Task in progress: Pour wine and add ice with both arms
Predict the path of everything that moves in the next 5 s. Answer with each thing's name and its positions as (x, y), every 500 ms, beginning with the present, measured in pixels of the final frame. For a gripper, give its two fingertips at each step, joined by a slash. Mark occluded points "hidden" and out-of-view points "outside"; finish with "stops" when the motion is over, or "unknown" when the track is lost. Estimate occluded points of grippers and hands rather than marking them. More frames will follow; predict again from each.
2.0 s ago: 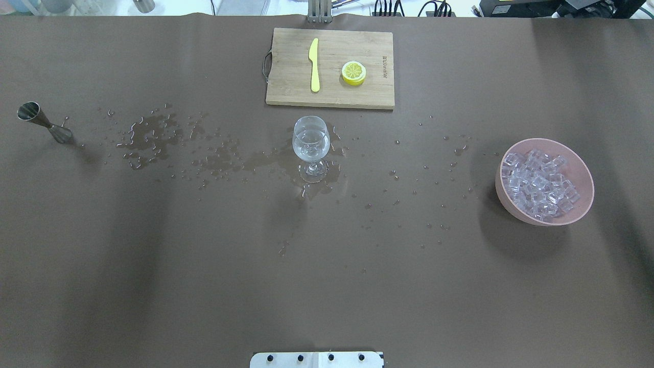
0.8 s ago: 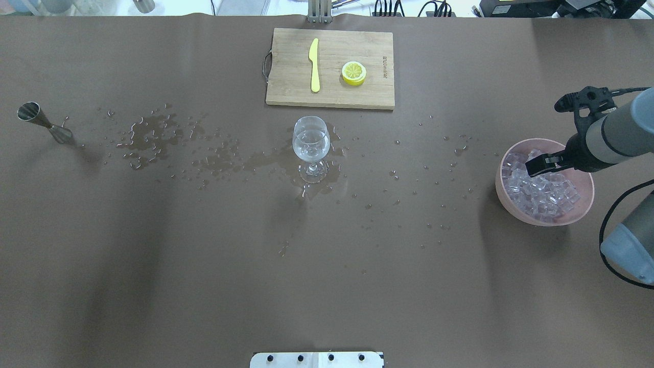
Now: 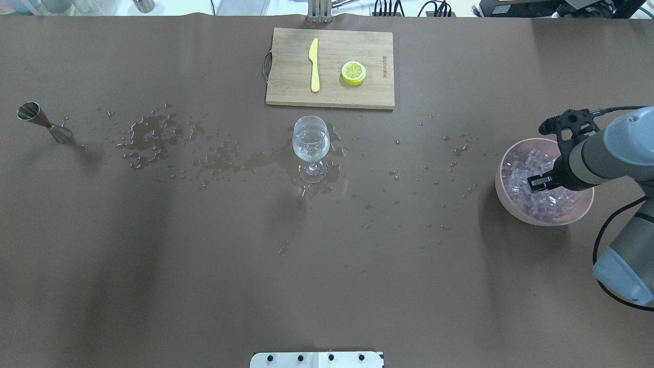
clear ice cube: (541, 191) (541, 191) (541, 191) (541, 191) (541, 190) (540, 188) (539, 180) (517, 146) (475, 115) (427, 113) (333, 113)
robot's right gripper: (531, 188)/(555, 182) (532, 192)/(550, 187) (529, 190)/(548, 185) (530, 187)/(549, 182) (531, 186)/(550, 181) (532, 185)/(549, 180) (533, 178)/(547, 175) (510, 141)/(526, 138) (456, 113)/(473, 110) (377, 115)/(395, 115) (305, 109)/(322, 111)

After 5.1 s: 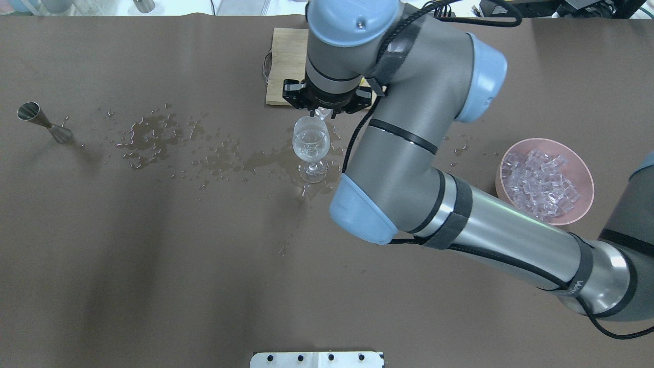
clear ice cube: (323, 112) (317, 120) (311, 127) (307, 134) (309, 138) (310, 141) stops
robot's right gripper: (301, 109)/(318, 110) (299, 110)/(315, 111) (302, 121)/(318, 122) (303, 131)/(320, 132) (302, 132)/(321, 132) (289, 127)/(334, 129) (313, 107)/(361, 108) (451, 73)/(497, 67) (604, 97)/(647, 81) outside outside

